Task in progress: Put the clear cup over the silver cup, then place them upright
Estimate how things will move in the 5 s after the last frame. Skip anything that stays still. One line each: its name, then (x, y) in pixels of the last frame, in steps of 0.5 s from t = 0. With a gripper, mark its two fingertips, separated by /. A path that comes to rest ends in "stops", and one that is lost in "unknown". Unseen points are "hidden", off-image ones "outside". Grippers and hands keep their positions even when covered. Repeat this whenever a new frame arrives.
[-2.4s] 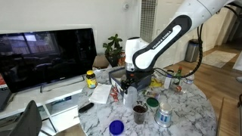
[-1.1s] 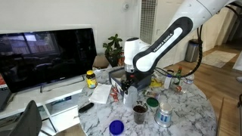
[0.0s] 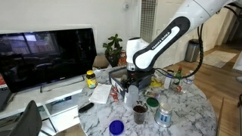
clear plastic cup with white label: (132, 96) (132, 95) (132, 94) (137, 87) (147, 81) (157, 86) (161, 89) (165, 95) (167, 104) (166, 104) (166, 102)
silver cup with blue label: (164, 115) (164, 115) (164, 115) (164, 115) (164, 115) (164, 115) (164, 115) (164, 115) (164, 115) (165, 108) (166, 105)
gripper: (137, 87)/(128, 92) (137, 86)/(128, 92) (136, 84)/(128, 90) (140, 77)/(132, 82) (152, 70)/(144, 74) (163, 73)/(158, 78) (167, 74)/(163, 80) (168, 79)/(166, 87) (169, 88)/(168, 98) (167, 90)/(165, 100) (163, 86)/(160, 95)

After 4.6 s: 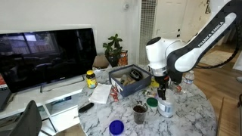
clear plastic cup with white label: (166, 104) (166, 102) (165, 101) (165, 100) (166, 101) (169, 104) (175, 108) (175, 111) (174, 114) (173, 116) (171, 116)
silver cup with blue label: (166, 107) (166, 104) (166, 102) (166, 101) (166, 102) (168, 103) hidden hidden hidden (175, 117) (174, 117)
gripper: (167, 89)/(164, 99) (163, 85)/(160, 95) (164, 85)/(162, 96) (162, 89)/(163, 101) (161, 89)/(162, 102) (163, 92)/(168, 105) (167, 98)/(173, 112) (164, 99)/(171, 113) (159, 104)/(167, 118) (156, 108)/(165, 122) (151, 112)/(160, 125)

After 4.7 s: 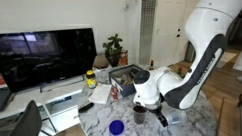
clear plastic cup with white label: (172, 116) (170, 115) (167, 114) (165, 113) (161, 111) (158, 109) (155, 107) (157, 107) (158, 106) (157, 110) (157, 112)
silver cup with blue label: (175, 117) (172, 116) (170, 115) (167, 114) (165, 112) (162, 110) (160, 109) (162, 108) (165, 107) (166, 107) (168, 107)
gripper: (155, 111)/(163, 124) (149, 113)/(158, 125) (148, 112)/(157, 122) (147, 110)/(156, 120) (145, 109)/(153, 120) (141, 104)/(147, 115) (141, 102)/(148, 113) (145, 102)/(153, 112) (146, 98)/(155, 109) (145, 96)/(155, 106) (152, 94)/(158, 104)

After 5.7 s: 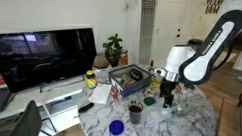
clear plastic cup with white label: (158, 114) (159, 115) (160, 116) (161, 118) (163, 121) (164, 125) (166, 129) (165, 130) (164, 129) (164, 125) (166, 118)
silver cup with blue label: (170, 110) (171, 111) (173, 113) (175, 116) (176, 121) (177, 126) (177, 128) (175, 129) (170, 127) (166, 124) (166, 116)
gripper: (161, 98)/(165, 107) (164, 99)/(165, 107) (174, 97)/(174, 101) (181, 103)/(180, 104) (184, 113)/(182, 113) (180, 116)/(175, 112) (182, 118)/(176, 114) (181, 124)/(176, 119) (173, 125)/(168, 120) (166, 121)/(163, 119) (163, 112)/(163, 112)

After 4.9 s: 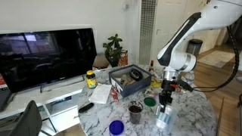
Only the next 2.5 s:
clear plastic cup with white label: (166, 119) (165, 112) (164, 106) (159, 109) stops
silver cup with blue label: (166, 117) (165, 110) (164, 105) (158, 107) (160, 109) (160, 109)
gripper: (163, 113)/(163, 113) (164, 108)/(164, 108) (162, 105)/(162, 106) (157, 109)/(157, 112) (156, 103)/(155, 112) (157, 85)/(155, 95)

